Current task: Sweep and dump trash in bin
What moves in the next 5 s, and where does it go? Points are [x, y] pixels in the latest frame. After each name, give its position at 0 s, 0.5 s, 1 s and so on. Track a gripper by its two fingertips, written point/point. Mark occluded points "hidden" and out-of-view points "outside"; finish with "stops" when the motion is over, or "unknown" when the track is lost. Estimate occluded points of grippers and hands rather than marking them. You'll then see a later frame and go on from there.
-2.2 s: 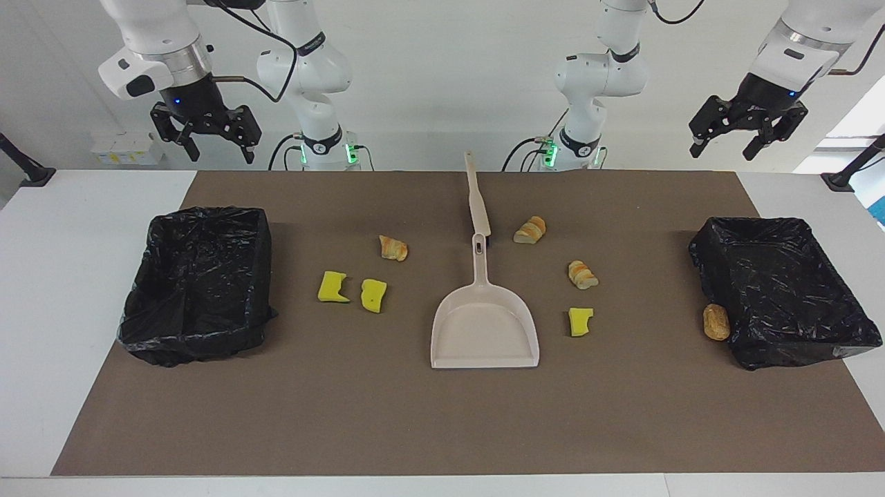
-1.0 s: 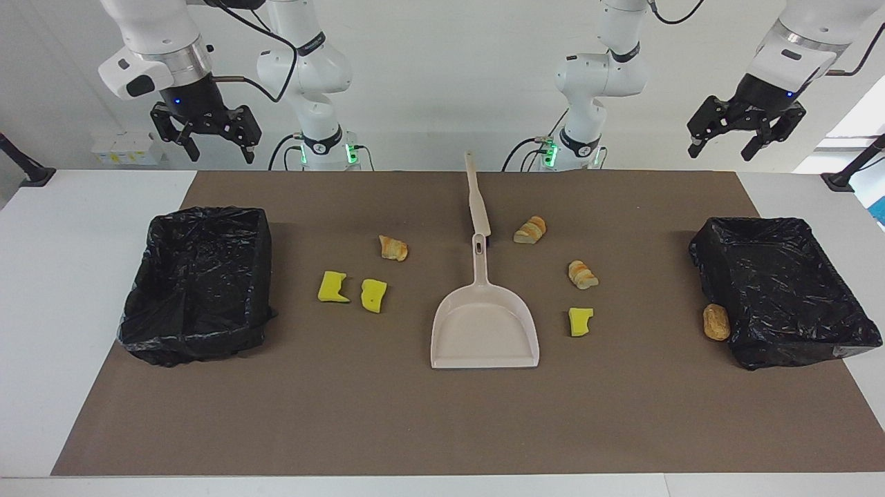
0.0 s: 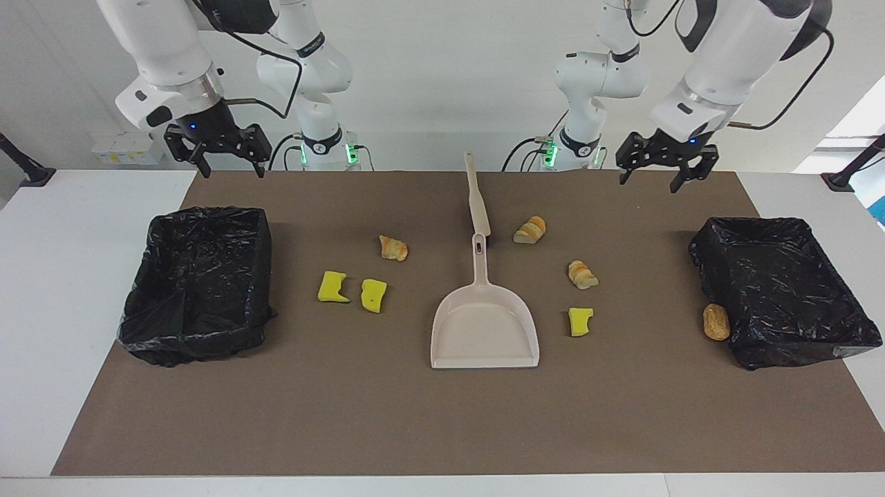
beige hand brush: [477, 202] [477, 202] [477, 202] [477, 202] [477, 202] [480, 202] [502, 206] [572, 220] [647, 243] [690, 266] [710, 282]
robot's left gripper: [625, 181]/[672, 189] [546, 190]/[587, 196] [483, 183]/[519, 184] [462, 175]/[494, 178] [462, 180]/[484, 182] [467, 181]/[477, 182] [489, 180]/[499, 180] [556, 192]/[566, 189] [630, 211]/[641, 207] [674, 234]/[686, 230] [692, 252]/[704, 249]
robot's right gripper: [210, 174]/[260, 175] [245, 226]/[293, 222] [298, 264]/[343, 256] [330, 269]/[373, 260] [330, 269]/[372, 260] [330, 268]/[371, 260] [331, 272]/[373, 263] [387, 273]/[426, 266] [448, 261]/[484, 260] [460, 268]/[481, 268] [463, 269]/[476, 269]

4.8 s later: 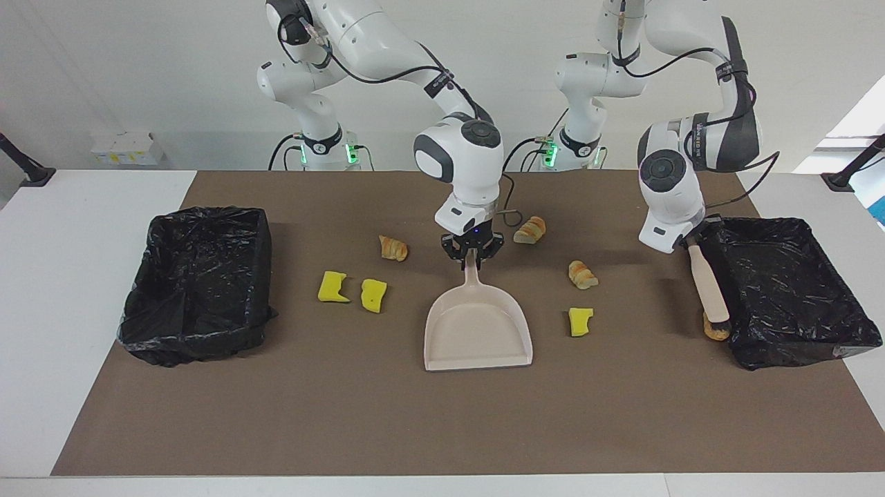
beige dustpan: [477, 322] [472, 327] [432, 326] [433, 308] [434, 291] [433, 282] [441, 281] [452, 280] stops
beige hand brush: [705, 280] [716, 286] [698, 290] [657, 283] [686, 286] [682, 289] [629, 285] [592, 268] [589, 244] [581, 234] [565, 230]
small croissant: [582, 275] [582, 275] [582, 275] [582, 275] [582, 275] [582, 275] [577, 272] [567, 268] stops
oval brown bread roll: [716, 322] [716, 322] [716, 323] [679, 318] [668, 317] [658, 315] [613, 307] [575, 299] stops
yellow sponge piece: [581, 320] [581, 320] [581, 320] [581, 320] [581, 320] [581, 320] [575, 321] [566, 320] stops
robot's left gripper: [687, 246]/[698, 243] [697, 255]/[709, 252] [680, 254]/[691, 252] [637, 246]/[648, 243] [670, 250]/[682, 248] [672, 261]/[683, 259] [619, 256]/[629, 256] [583, 242]/[593, 243] [572, 213]/[582, 210] [551, 212]/[557, 206] [536, 232]/[542, 225]
robot's right gripper: [464, 269]/[477, 269] [449, 273]/[462, 271] [389, 278]/[401, 272] [380, 281]/[388, 270] [386, 280]/[388, 268] [385, 278]/[385, 267] [389, 277]/[389, 266] [404, 280]/[404, 269] stops

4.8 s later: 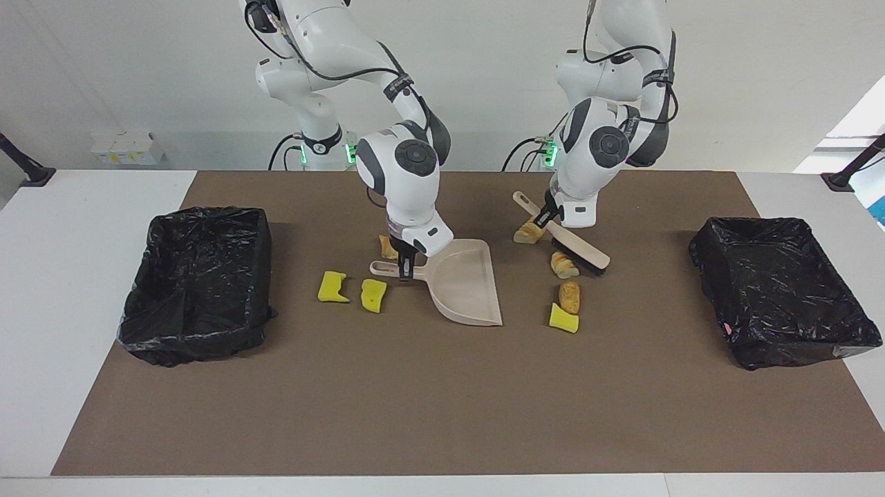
beige hand brush: [570, 239] [557, 217] [540, 203] [532, 215] [545, 247] [524, 251] [498, 253] [504, 260] [563, 283] [619, 315] [609, 315]
small croissant: [530, 231] [530, 231] [530, 231] [531, 241] [534, 266] [511, 265] [479, 263] [453, 262] [455, 262] [449, 258] [443, 254]
small croissant: [563, 265] [562, 269] [561, 271] [561, 271] [565, 277] [528, 287] [487, 292] [463, 289] [465, 290] [457, 285] [449, 282]
oval brown bread roll: [570, 297] [570, 297] [570, 297] [570, 297] [571, 301] [564, 310] stops
yellow sponge piece: [563, 319] [563, 319] [563, 319] [563, 319] [563, 322] [561, 332] stops
robot's left gripper: [539, 224]/[545, 217] [534, 211]/[541, 204] [498, 190]/[502, 182] [499, 207]/[502, 199] [513, 238]/[517, 230] [508, 233]/[517, 230] [483, 224]/[492, 224] [488, 228]/[498, 229] [559, 251]/[570, 253] [625, 287]/[637, 291] [621, 287]/[631, 292]
robot's right gripper: [404, 280]/[404, 269] [404, 280]/[404, 269] [404, 280]/[404, 269] [403, 280]/[404, 269] [403, 280]/[404, 269] [403, 280]/[404, 269] [403, 280]/[404, 269] [403, 280]/[404, 269] [403, 280]/[403, 269] [395, 267]/[397, 257] [388, 261]/[391, 251]

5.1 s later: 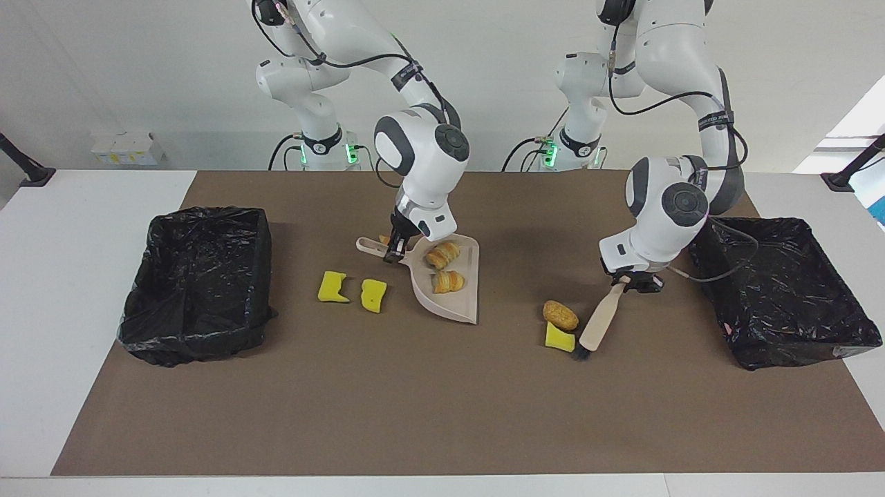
beige dustpan: [440, 275] [447, 279] [452, 282] [455, 282] [454, 282] [425, 279] [362, 277] [258, 275] [188, 263] [154, 248] [143, 234]
beige hand brush: [604, 313] [558, 285] [520, 261] [500, 249] [502, 238] [511, 208] [502, 189] [490, 185] [487, 185] stops
small croissant: [442, 254] [450, 259] [450, 261] [455, 262] [454, 261] [428, 258] [367, 255] [267, 251] [204, 243] [196, 237] [220, 240]
small croissant: [448, 282] [457, 286] [463, 289] [463, 290] [464, 289] [436, 287] [373, 286] [267, 283] [199, 274] [193, 268] [217, 265]
oval brown bread roll: [560, 316] [525, 292] [479, 264] [475, 262] [474, 262] [450, 260] [390, 257] [289, 254] [227, 249] [223, 252] [240, 255]
yellow sponge piece: [560, 338] [522, 314] [496, 298] [483, 297] [478, 298] [448, 298] [385, 297] [276, 297] [205, 291] [185, 282] [198, 280]
robot's left gripper: [615, 284]/[625, 290] [573, 260]/[581, 266] [529, 238]/[538, 243] [499, 230]/[509, 234] [499, 214]/[509, 217] [505, 181]/[515, 181] [492, 161]/[501, 161] [478, 159]/[487, 158] [475, 158]/[484, 158] [469, 163]/[492, 162] [479, 176]/[514, 176]
robot's right gripper: [388, 261]/[390, 251] [393, 270]/[395, 260] [398, 281]/[399, 271] [400, 285]/[401, 275] [400, 284]/[401, 274] [370, 277]/[372, 266] [295, 276]/[298, 264] [185, 272]/[191, 259] [86, 247]/[93, 233] [81, 226]/[86, 213] [70, 211]/[72, 199]

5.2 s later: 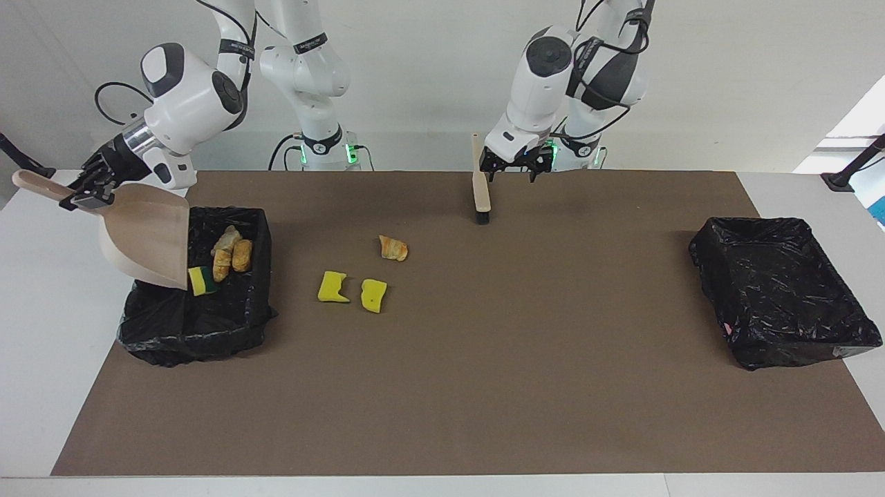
beige dustpan: [138, 231] [209, 248] [276, 267] [348, 286] [420, 284] [474, 301] stops
yellow sponge piece: [201, 280] [209, 297] [217, 297] stops
robot's left gripper: [492, 179]/[530, 180] [555, 170]/[600, 174] [645, 156]/[695, 159] [689, 149]/[737, 150] [703, 155]/[753, 155] [703, 152]/[752, 152] stops
robot's right gripper: [65, 207]/[68, 195] [133, 230]/[137, 219] [211, 242]/[222, 234] [310, 241]/[324, 237] [400, 236]/[414, 234] [460, 256]/[472, 256] [455, 248]/[491, 248] [401, 225]/[445, 222] [364, 225]/[409, 220] [363, 219]/[407, 214] [398, 180]/[436, 174]

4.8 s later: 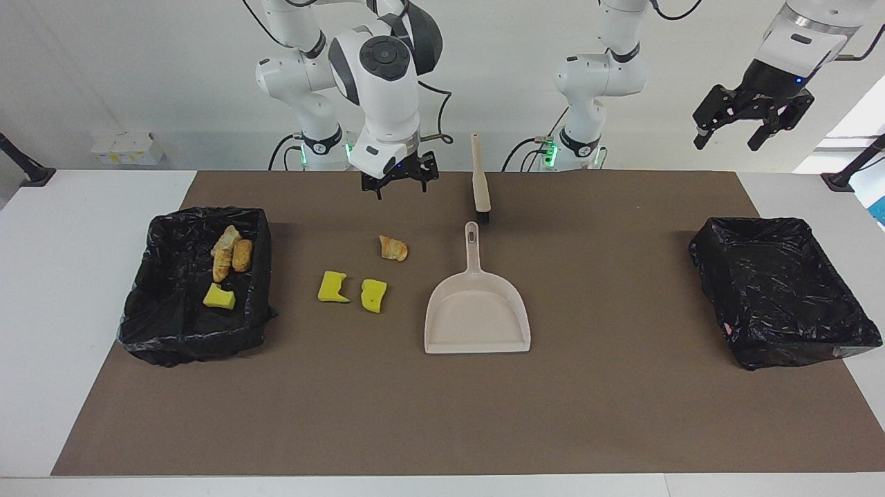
beige hand brush: [480, 184] [480, 184] [480, 184] [480, 184] [480, 184] [480, 184] [480, 183] [480, 181] [427, 190] [358, 220] [320, 249]
robot's left gripper: [702, 145]/[752, 146] [702, 145]/[752, 146] [702, 145]/[752, 146] [702, 145]/[752, 146] [702, 145]/[752, 146] [702, 145]/[752, 146] [690, 144]/[741, 146] [635, 159]/[687, 166] [528, 214]/[571, 220] [464, 245]/[502, 250] [457, 254]/[493, 258]
robot's right gripper: [382, 196]/[422, 189] [420, 164]/[456, 158] [450, 148]/[486, 146] [466, 158]/[499, 156] [462, 160]/[488, 160] [465, 158]/[487, 157] [466, 157]/[480, 157] [473, 154]/[481, 154] [437, 149]/[446, 152] [372, 183]/[381, 187] [317, 215]/[327, 217]

